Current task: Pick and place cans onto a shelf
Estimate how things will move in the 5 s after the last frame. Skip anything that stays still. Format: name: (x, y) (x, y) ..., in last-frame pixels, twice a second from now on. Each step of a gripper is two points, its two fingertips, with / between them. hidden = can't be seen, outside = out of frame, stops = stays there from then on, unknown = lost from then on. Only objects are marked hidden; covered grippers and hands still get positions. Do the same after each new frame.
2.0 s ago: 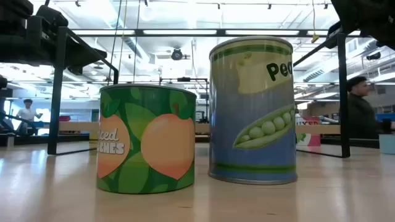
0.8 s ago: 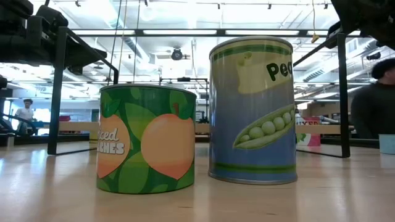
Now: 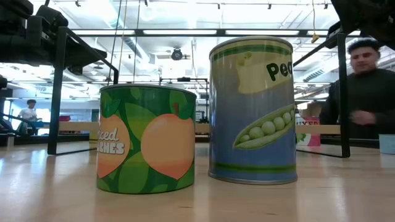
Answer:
robot's left gripper: (106, 55)/(106, 55) (106, 55)/(106, 55) (106, 55)/(106, 55) (104, 52)/(103, 52) (98, 47)/(97, 47) stops
robot's right gripper: outside outside outside outside outside outside outside outside outside outside (271, 32)/(280, 38)

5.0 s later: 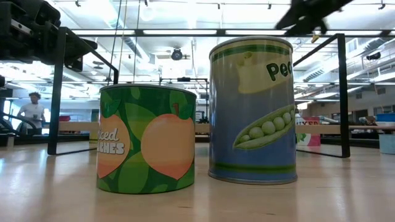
spaghetti sauce can: hidden hidden hidden hidden hidden (208, 28) (195, 36) (192, 53) (193, 73) (194, 92) (195, 96)
robot's right gripper: (271, 32)/(280, 38) (227, 78)/(242, 81) (220, 114)/(237, 114) (220, 123)/(236, 123) (213, 118)/(225, 119) (201, 15)/(190, 33) outside/(177, 16) (207, 58)/(177, 58) (200, 75)/(174, 74) (199, 84)/(177, 81) (204, 72)/(180, 70)

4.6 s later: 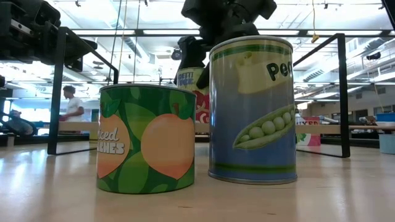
pink mixed vegetables can: (307, 131) (307, 131) (307, 131) (307, 131) (308, 131) (309, 131) (310, 131) hidden (212, 61) hidden hidden
robot's right gripper: (199, 84)/(177, 81) (208, 55)/(184, 57) (259, 16)/(266, 23) (286, 73)/(309, 76) (289, 110)/(314, 110) (292, 123)/(317, 124) (294, 126)/(313, 126) (238, 66)/(251, 70) (191, 62)/(196, 71) (188, 93)/(194, 98) (181, 67)/(189, 77)

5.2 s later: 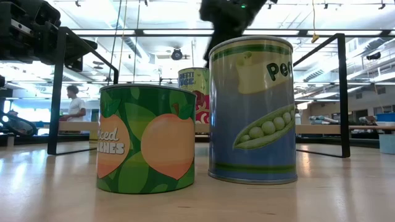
spaghetti sauce can: (196, 96) (196, 96) (196, 96) (196, 96) (196, 96) (196, 96) (192, 96) (188, 96) stops
robot's right gripper: (207, 60)/(208, 69) (217, 91)/(216, 93) (207, 82)/(206, 88) (204, 69)/(203, 76) (228, 72)/(227, 82) (217, 66)/(215, 75) (217, 78)/(215, 86) (208, 62)/(207, 72) (211, 94)/(213, 93) (201, 89)/(204, 89) (189, 47)/(189, 57)

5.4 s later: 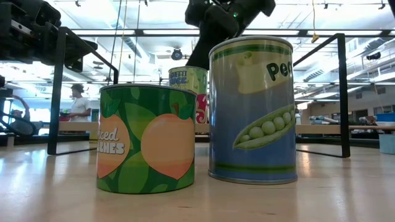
blue peas can: (252, 110) (252, 110) (252, 110) (252, 110) (252, 110) (252, 110) (252, 110) (255, 111) (267, 97) (264, 76) (246, 67)
robot's right gripper: (187, 68)/(187, 77) (189, 76)/(185, 85) (184, 79)/(188, 92) (184, 81)/(188, 91) (181, 59)/(184, 73) outside/(209, 8) outside/(217, 25) (269, 29)/(216, 68) (276, 60)/(226, 84) outside (242, 56)/(241, 66)

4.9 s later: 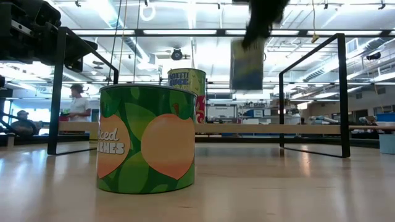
blue peas can: (247, 64) (243, 93) (244, 101) (244, 101) (244, 101) (235, 101) (233, 100) stops
robot's right gripper: (244, 47)/(242, 57) (238, 74)/(238, 85) (235, 82)/(236, 93) (229, 66)/(229, 77) (265, 86)/(259, 88) (252, 82)/(249, 86) (254, 80)/(250, 84) (245, 92)/(242, 92) (241, 65)/(238, 66) (193, 29)/(192, 32) (189, 15)/(184, 22)

